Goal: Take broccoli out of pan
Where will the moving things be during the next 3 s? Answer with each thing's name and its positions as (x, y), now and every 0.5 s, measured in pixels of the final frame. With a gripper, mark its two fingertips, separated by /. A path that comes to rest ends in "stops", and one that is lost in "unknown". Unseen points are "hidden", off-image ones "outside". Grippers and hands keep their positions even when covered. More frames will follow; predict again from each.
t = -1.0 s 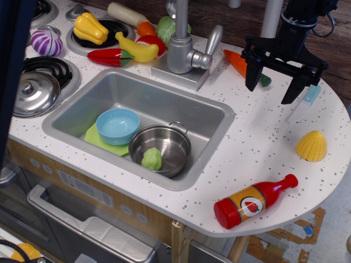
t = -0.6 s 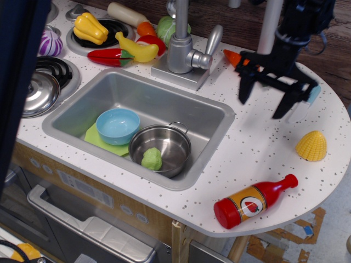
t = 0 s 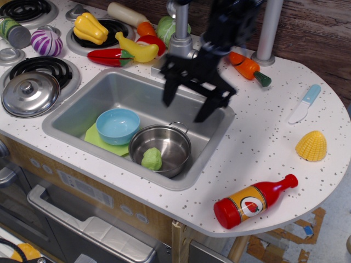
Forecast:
green toy broccoli: (152, 159) (152, 159) (152, 159) (152, 159) (149, 159) (181, 130) (239, 93)
black robot gripper: (167, 106)/(197, 122) (140, 132)/(170, 145) (135, 150)/(164, 160) (136, 161)/(164, 170) (135, 163)/(160, 170) (168, 133)/(193, 142) (225, 97)/(251, 107)

